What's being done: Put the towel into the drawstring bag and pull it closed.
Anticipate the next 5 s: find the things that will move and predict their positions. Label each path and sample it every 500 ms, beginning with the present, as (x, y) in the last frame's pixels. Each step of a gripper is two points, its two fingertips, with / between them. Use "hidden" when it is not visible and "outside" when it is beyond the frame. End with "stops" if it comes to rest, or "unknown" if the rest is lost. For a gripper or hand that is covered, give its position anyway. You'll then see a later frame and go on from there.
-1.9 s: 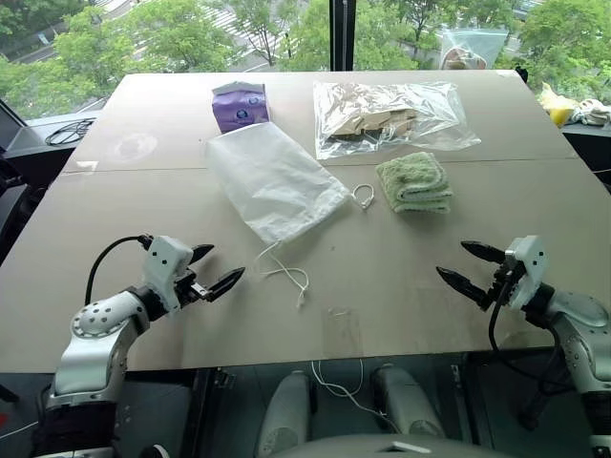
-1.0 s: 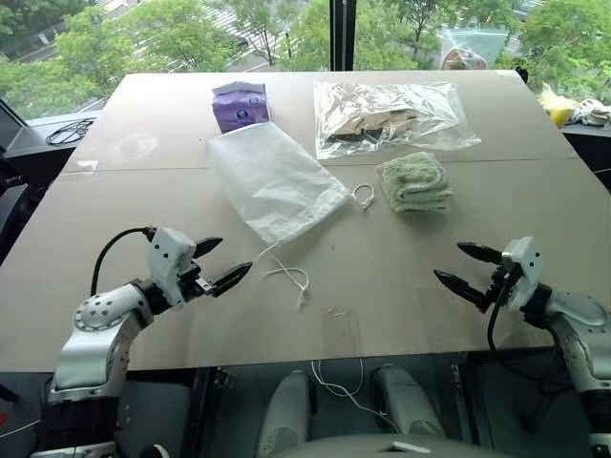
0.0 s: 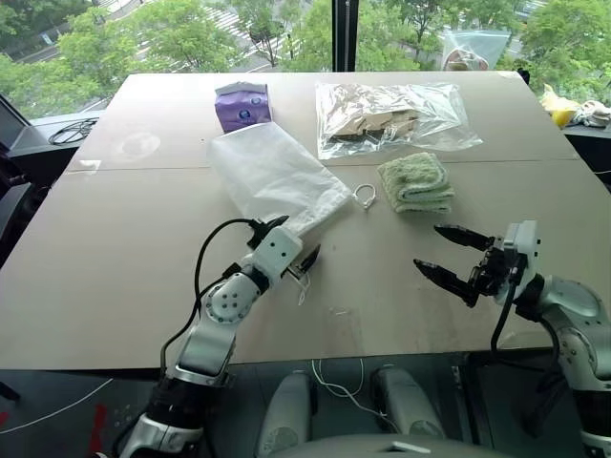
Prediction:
white drawstring bag: (275, 181) (273, 178) (271, 175) (273, 169) (287, 155) (291, 150) (289, 156) (283, 152) (280, 155) (277, 140) (291, 134)
folded green towel: (414, 183) (414, 183) (414, 183) (414, 183) (416, 183) (423, 182) (426, 188) (391, 189) (349, 194) (325, 197) (331, 184)
left gripper: (289, 216)/(320, 244) (287, 210)/(308, 229) (286, 205)/(296, 213) (283, 180)/(288, 183) (281, 131)/(286, 132) (278, 120)/(283, 122) (277, 130)/(282, 132) (272, 121)/(276, 124) (276, 131)/(280, 134) (295, 143)/(298, 146) (313, 155)/(316, 157)
right gripper: (433, 226)/(413, 260) (436, 224)/(415, 256) (439, 222)/(416, 252) (438, 202)/(411, 225) (428, 169)/(394, 176) (455, 169)/(410, 173) (434, 182)/(423, 186) (399, 186)/(391, 191) (352, 191)/(348, 196) (330, 196)/(327, 200) (336, 177)/(333, 181)

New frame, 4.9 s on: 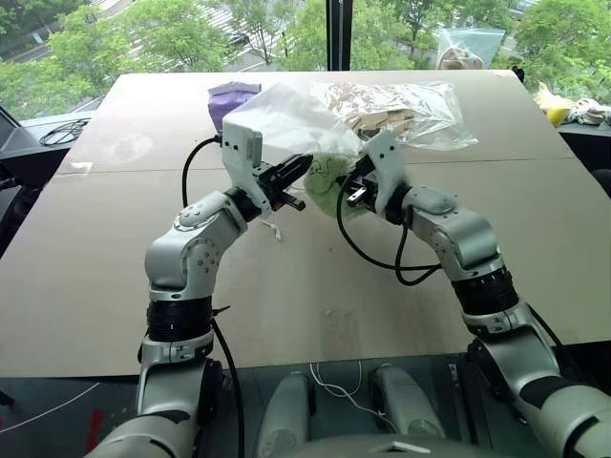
white drawstring bag: (293, 134) (284, 134) (327, 146) (331, 158) (336, 163) (339, 164) (334, 170) (324, 173) stops
folded green towel: (333, 186) (320, 177) (352, 174) (347, 175) (348, 178) (351, 179) (345, 188) (334, 195) stops
left gripper: (310, 155)/(313, 157) (324, 155)/(327, 157) (351, 153)/(354, 156) (346, 131)/(348, 134) (340, 131)/(343, 135) (341, 135)/(344, 138) (341, 130)/(343, 134) (291, 157)/(305, 167) (286, 206)/(304, 230) (317, 231)/(327, 251) (325, 227)/(328, 232)
right gripper: (339, 177)/(336, 181) (323, 177)/(320, 181) (359, 159)/(356, 164) (339, 157)/(335, 163) (374, 199)/(352, 217) (391, 189)/(380, 198) (404, 168)/(400, 171) (409, 159)/(405, 163) stops

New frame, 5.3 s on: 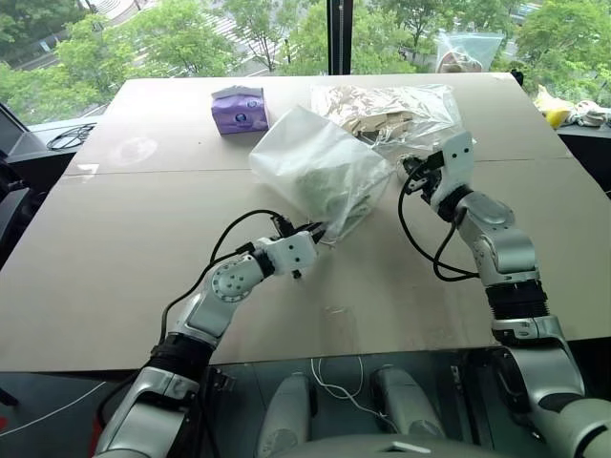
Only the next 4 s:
white drawstring bag: (321, 172) (326, 172) (322, 170) (324, 165) (327, 156) (337, 142) (350, 137) (346, 145) (339, 148)
folded green towel: (331, 194) (337, 193) (335, 192) (329, 187) (327, 175) (337, 154) (352, 145) (347, 156) (339, 166)
left gripper: (323, 222)/(327, 229) (323, 222)/(342, 249) (333, 231)/(342, 240) (305, 204)/(310, 209) (260, 164)/(265, 169) (215, 138)/(221, 142) (175, 138)/(181, 140) (161, 158)/(166, 158) (209, 177)/(230, 187)
right gripper: (407, 157)/(403, 161) (407, 159)/(403, 163) (408, 159)/(404, 163) (411, 159)/(407, 163) (417, 157)/(413, 161) (450, 139)/(446, 143) (498, 130)/(495, 134) (502, 141)/(498, 145) (467, 168)/(448, 182)

